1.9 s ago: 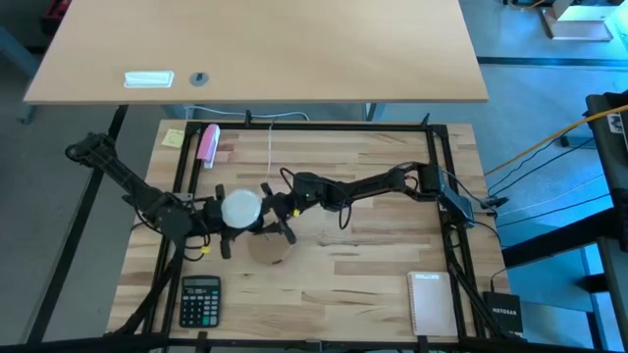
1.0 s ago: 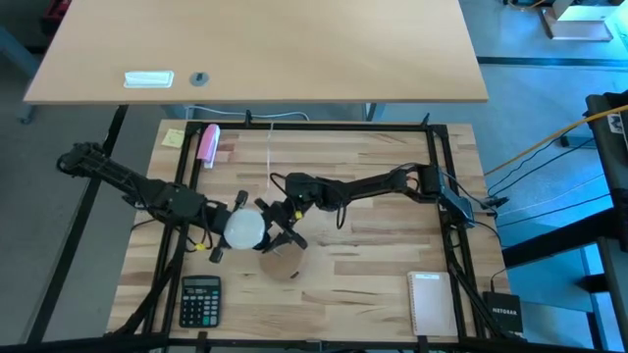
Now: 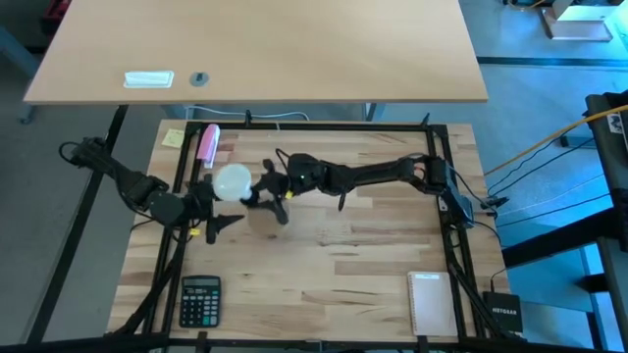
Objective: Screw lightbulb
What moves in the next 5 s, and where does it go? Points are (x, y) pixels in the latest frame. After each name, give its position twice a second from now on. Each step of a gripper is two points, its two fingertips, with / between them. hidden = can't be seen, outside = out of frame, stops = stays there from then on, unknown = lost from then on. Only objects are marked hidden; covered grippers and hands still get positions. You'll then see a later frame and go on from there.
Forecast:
white lightbulb: (233, 182) (233, 167) (233, 161) (235, 162) (241, 178) (244, 198) (244, 200) (238, 175) (241, 165) (244, 156) (246, 146)
round wooden lamp base with black socket: (264, 213) (267, 195) (267, 191) (266, 193) (264, 210) (272, 229) (275, 231) (269, 207) (270, 197) (271, 187) (272, 177)
robot's left gripper: (242, 197)/(244, 214) (235, 172)/(244, 187) (236, 157)/(249, 169) (245, 160)/(251, 166) (253, 181)/(256, 190) (264, 215)/(262, 225) (264, 200)/(261, 223) (246, 179)/(248, 201) (239, 157)/(250, 174) (240, 141)/(254, 155) (252, 150)/(258, 157)
robot's right gripper: (247, 207)/(245, 196) (246, 182)/(247, 171) (246, 182)/(247, 170) (246, 181)/(247, 170) (250, 209)/(247, 197) (265, 242)/(256, 233) (257, 233)/(251, 222) (253, 200)/(250, 188) (253, 168)/(255, 157) stops

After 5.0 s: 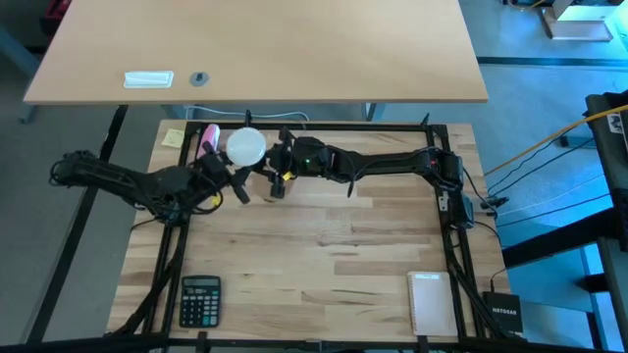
white lightbulb: (246, 146) (244, 186) (250, 206) (245, 181) (243, 168) (241, 154) (242, 150) (244, 171) (245, 195) (245, 200) (244, 165)
round wooden lamp base with black socket: (272, 177) (278, 217) (285, 229) (281, 207) (276, 196) (272, 185) (270, 180) (270, 200) (275, 220) (283, 218) (287, 180)
robot's left gripper: (252, 150)/(258, 157) (259, 186)/(260, 196) (267, 204)/(265, 214) (255, 181)/(254, 205) (248, 154)/(257, 174) (249, 141)/(262, 159) (251, 143)/(260, 155) (259, 162)/(262, 172) (268, 204)/(265, 215) (267, 197)/(263, 219) (248, 159)/(255, 181)
robot's right gripper: (252, 169)/(255, 157) (261, 214)/(255, 204) (269, 230)/(261, 221) (262, 201)/(259, 189) (257, 165)/(260, 153) (253, 166)/(256, 155) (253, 166)/(256, 155) (252, 187)/(252, 175) (268, 230)/(260, 219) (264, 225)/(257, 214) (263, 169)/(265, 156)

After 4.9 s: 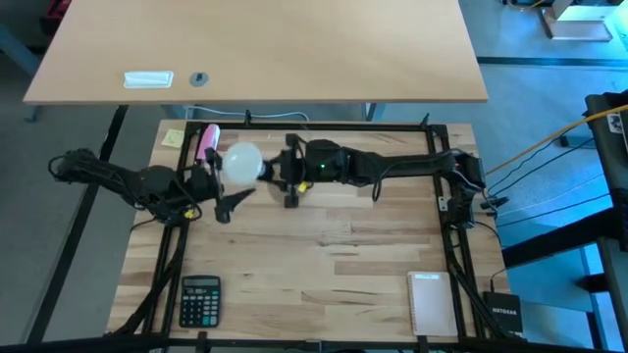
white lightbulb: (243, 164) (245, 171) (246, 177) (247, 184) (240, 206) (242, 183) (269, 183) (285, 182) (297, 182) stops
round wooden lamp base with black socket: (289, 178) (283, 188) (277, 197) (271, 207) (285, 219) (294, 190) (318, 203) (308, 210) (300, 216) stops
robot's left gripper: (250, 165)/(255, 188) (249, 144)/(260, 164) (256, 152)/(261, 162) (264, 178)/(265, 189) (263, 201)/(261, 212) (257, 183)/(254, 208) (263, 189)/(262, 210) (267, 193)/(268, 212) (272, 195)/(274, 214) (274, 188)/(278, 206) (296, 193)/(299, 208)
robot's right gripper: (262, 180)/(262, 167) (259, 165)/(262, 152) (258, 167)/(261, 155) (256, 203)/(253, 190) (264, 226)/(257, 213) (266, 194)/(265, 180) (294, 197)/(294, 186) (284, 202)/(285, 191) (288, 210)/(290, 187) (324, 205)/(326, 181) (331, 206)/(332, 181)

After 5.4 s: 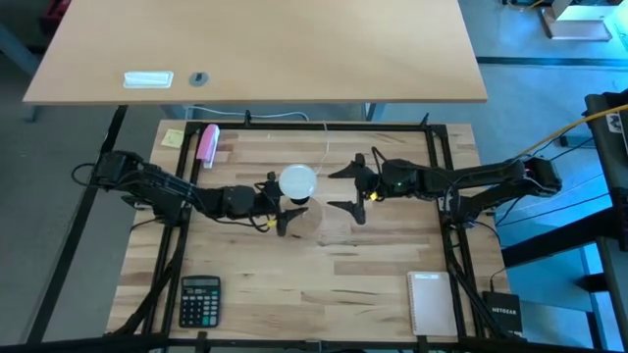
white lightbulb: (297, 182) (298, 183) (297, 180) (297, 178) (294, 180) (294, 198) (300, 209) (305, 202) (298, 169) (295, 145) (295, 153)
round wooden lamp base with black socket: (300, 216) (300, 216) (300, 216) (300, 216) (300, 216) (294, 231) (290, 244) (289, 241) (292, 210) (290, 186) (291, 191)
robot's left gripper: (304, 193)/(308, 208) (304, 198)/(306, 206) (303, 196)/(306, 204) (303, 194)/(306, 202) (303, 194)/(306, 202) (303, 205)/(304, 213) (300, 230)/(298, 239) (301, 222)/(300, 231) (294, 183)/(298, 191) (290, 166)/(295, 172) (291, 169)/(296, 176)
robot's right gripper: (327, 202)/(329, 177) (316, 199)/(319, 175) (290, 198)/(298, 175) (293, 192)/(308, 173) (292, 191)/(298, 181) (290, 207)/(293, 196) (303, 239)/(297, 229) (299, 230)/(292, 210) (311, 196)/(318, 170) (291, 165)/(302, 147) (283, 164)/(291, 150)

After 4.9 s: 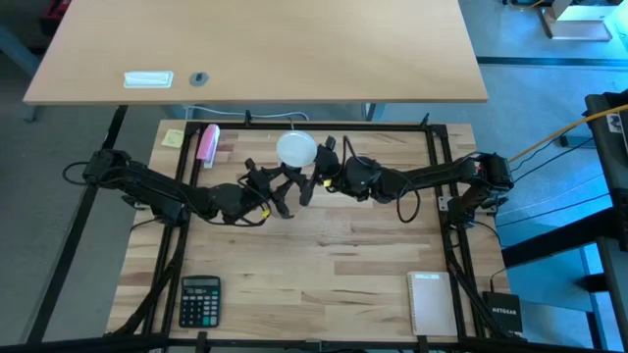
white lightbulb: (296, 149) (291, 169) (306, 208) (304, 198) (296, 161) (293, 142) (294, 147) (302, 174) (315, 196) (309, 175) (303, 154)
round wooden lamp base with black socket: (290, 187) (291, 208) (294, 246) (297, 236) (294, 201) (290, 185) (291, 189) (292, 214) (293, 238) (292, 218) (290, 198)
robot's left gripper: (291, 168)/(296, 175) (296, 184)/(300, 192) (303, 229)/(301, 239) (304, 220)/(303, 229) (295, 171)/(300, 178) (290, 162)/(296, 168) (291, 163)/(296, 169) (300, 183)/(303, 192) (304, 230)/(302, 239) (307, 216)/(305, 226) (300, 182)/(303, 190)
robot's right gripper: (282, 165)/(292, 148) (283, 181)/(285, 170) (301, 234)/(293, 223) (301, 224)/(292, 198) (307, 188)/(311, 165) (287, 156)/(298, 138) (286, 155)/(292, 142) (291, 181)/(291, 169) (310, 225)/(302, 215) (304, 215)/(294, 189) (324, 186)/(327, 162)

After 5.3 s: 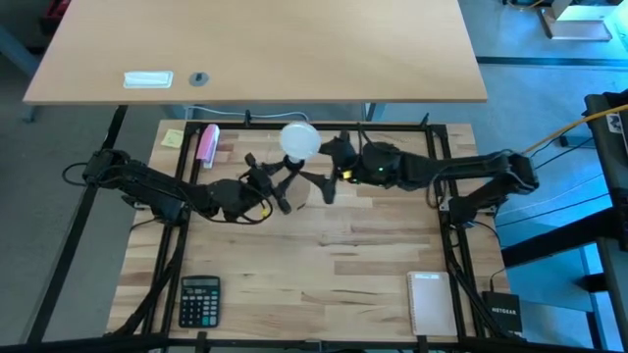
white lightbulb: (299, 141) (304, 162) (308, 183) (323, 202) (312, 197) (306, 193) (307, 194) (306, 193) (304, 191) (300, 192) (296, 194)
round wooden lamp base with black socket: (289, 186) (293, 204) (296, 223) (291, 246) (298, 244) (304, 232) (304, 227) stops
robot's left gripper: (292, 163)/(298, 170) (292, 163)/(297, 169) (295, 172)/(300, 180) (304, 227)/(301, 236) (306, 220)/(304, 228) (307, 210)/(306, 218) (301, 207)/(301, 215) (301, 207)/(301, 215) (300, 202)/(301, 215) (310, 205)/(310, 221) (313, 207)/(313, 218)
robot's right gripper: (302, 171)/(310, 148) (287, 153)/(300, 133) (288, 162)/(292, 151) (313, 224)/(305, 214) (306, 217)/(295, 197) (301, 212)/(295, 185) (303, 210)/(300, 183) stops

